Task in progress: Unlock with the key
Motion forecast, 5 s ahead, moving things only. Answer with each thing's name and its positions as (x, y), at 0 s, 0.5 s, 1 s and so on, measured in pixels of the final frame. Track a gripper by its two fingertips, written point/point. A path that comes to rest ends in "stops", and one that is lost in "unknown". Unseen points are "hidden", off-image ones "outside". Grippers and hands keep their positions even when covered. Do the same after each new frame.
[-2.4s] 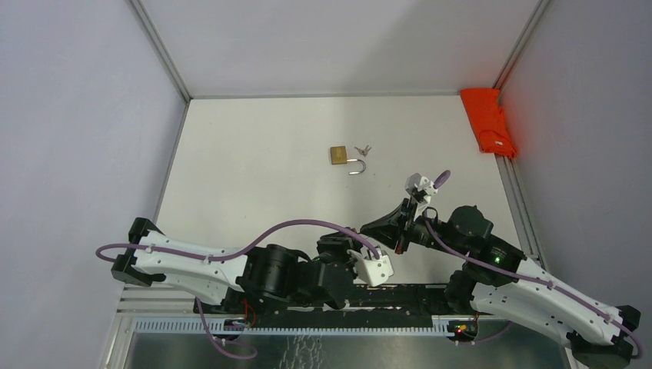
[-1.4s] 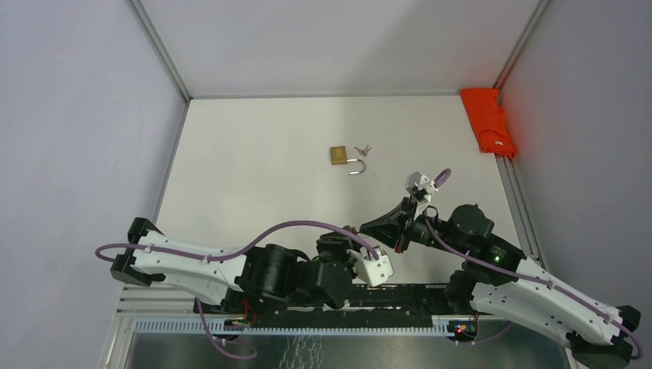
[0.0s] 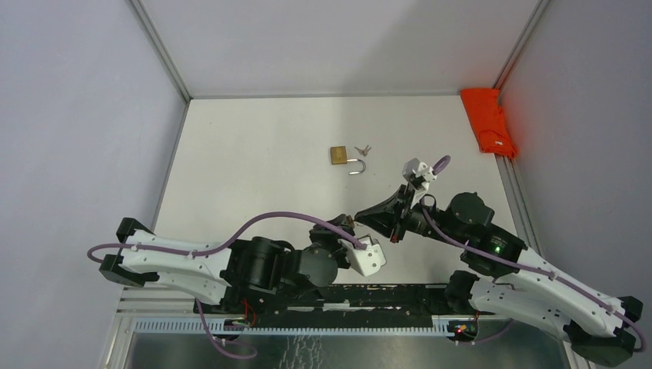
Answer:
small brass padlock: (347, 221) (345, 219) (342, 218) (341, 217) (342, 220) hidden (291, 249) stops
small silver key: (354, 219) (352, 217) (349, 215) (347, 214) (351, 218) (354, 224) (354, 233) (360, 233) (372, 226) stops
robot's left gripper: (349, 218)/(352, 227) (345, 215)/(349, 223) (342, 215)/(346, 223) (342, 211)/(346, 219) (345, 216)/(349, 225) (346, 229)/(348, 239) (357, 224)/(357, 224) (325, 183)/(331, 187) (296, 222)/(306, 224) (293, 239)/(305, 240) (291, 245)/(304, 246)
robot's right gripper: (354, 217)/(354, 217) (349, 214)/(349, 214) (345, 215)/(345, 215) (346, 211)/(346, 211) (349, 214)/(349, 214) (353, 221)/(353, 221) (352, 232)/(352, 232) (364, 224)/(364, 224) (378, 218)/(378, 218) stops

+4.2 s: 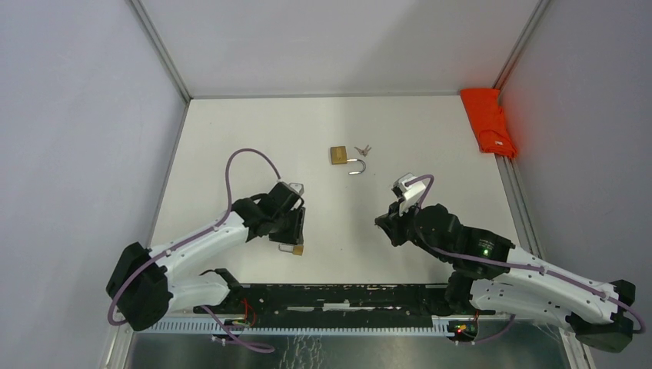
small brass padlock: (291, 249) (292, 249) (292, 249) (297, 248) (325, 236) (334, 239) (342, 243) (343, 243) (342, 243) (331, 222) (329, 212)
robot's left gripper: (291, 239)/(302, 241) (292, 245)/(305, 246) (291, 247)/(304, 248) (300, 246)/(306, 247) (330, 234)/(336, 235) (349, 241)/(353, 242) (352, 243)/(356, 243) (354, 242)/(358, 242) (348, 243)/(353, 243) (335, 222)/(340, 224) (333, 210)/(339, 213)

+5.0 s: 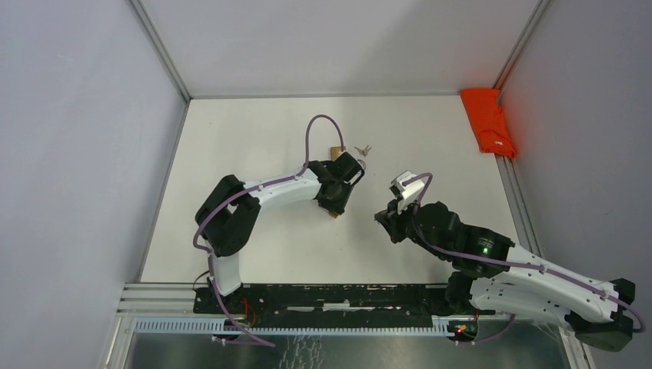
small brass padlock: (329, 211) (327, 208) (325, 206) (325, 206) (325, 206) (325, 206) (324, 206) (332, 205) (343, 216) (353, 238) (353, 239)
small silver key: (375, 219) (377, 219) (380, 217) (383, 213) (386, 209) (388, 207) (387, 206) (384, 206) (379, 210) (372, 217) (366, 224)
robot's left gripper: (333, 210)/(339, 212) (331, 202)/(339, 201) (326, 177)/(345, 175) (330, 181)/(344, 198) (322, 201)/(332, 216) (324, 201)/(334, 217) (326, 202)/(331, 210) (328, 204)/(332, 209) (354, 215)/(358, 218) (357, 235)/(359, 236) (354, 237)/(356, 239)
robot's right gripper: (377, 214)/(377, 214) (380, 213)/(380, 213) (381, 213)/(381, 213) (388, 199)/(388, 199) (388, 201)/(388, 201) (390, 201)/(390, 201) (389, 200)/(389, 200) (386, 199)/(386, 199) (382, 201)/(382, 201) (373, 213)/(373, 213) (362, 223)/(362, 223)

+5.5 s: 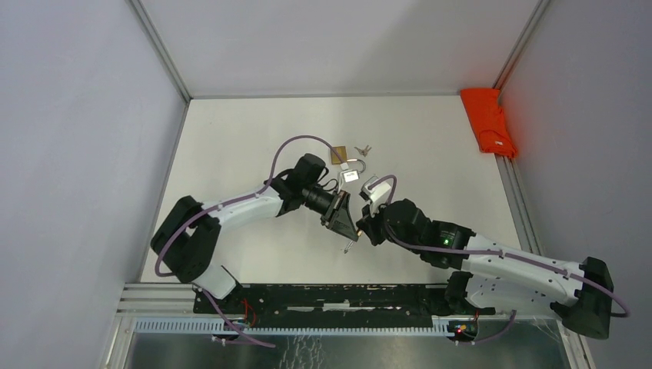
small silver key: (360, 230) (365, 231) (363, 230) (361, 230) (364, 239) (367, 243) (373, 236) (379, 230) (385, 223) stops
robot's left gripper: (355, 237)/(357, 238) (358, 235)/(360, 235) (353, 237)/(356, 238) (353, 238)/(356, 239) (356, 239)/(359, 239) (354, 245)/(358, 245) (353, 232)/(365, 232) (337, 218)/(352, 223) (334, 217)/(350, 228) (347, 223)/(363, 236) (349, 234)/(364, 248)
robot's right gripper: (358, 223)/(358, 223) (364, 237)/(364, 237) (366, 227)/(366, 227) (359, 220)/(359, 220) (357, 228)/(357, 228) (367, 248)/(367, 248) (369, 248)/(369, 248) (371, 239)/(371, 239) (386, 218)/(386, 218) stops

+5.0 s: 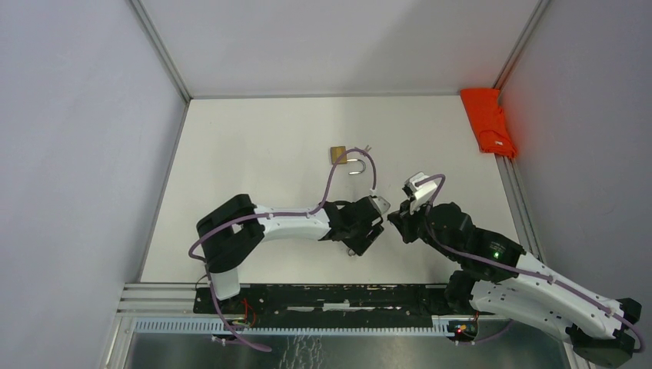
small brass padlock: (358, 245) (358, 245) (357, 244) (346, 237) hidden (323, 215) (320, 207) (318, 197) (315, 191) stops
small silver key: (388, 219) (388, 219) (389, 219) (394, 211) (385, 215) (362, 217) (349, 207) (338, 195) (332, 189) (328, 187) (325, 186)
robot's left gripper: (349, 234)/(364, 248) (356, 236)/(367, 247) (362, 240)/(365, 244) (351, 237)/(352, 238) (338, 204)/(339, 205) (325, 214)/(325, 215) (315, 209)/(315, 210) (316, 200)/(317, 201) (315, 193)/(315, 195) stops
robot's right gripper: (389, 215)/(389, 215) (389, 215)/(389, 215) (389, 214)/(389, 214) (394, 205)/(394, 205) (392, 207)/(392, 207) (362, 214)/(362, 214) (346, 187)/(346, 187) (335, 184)/(335, 184) (333, 182)/(333, 182) (328, 181)/(328, 181) (326, 175)/(326, 175)

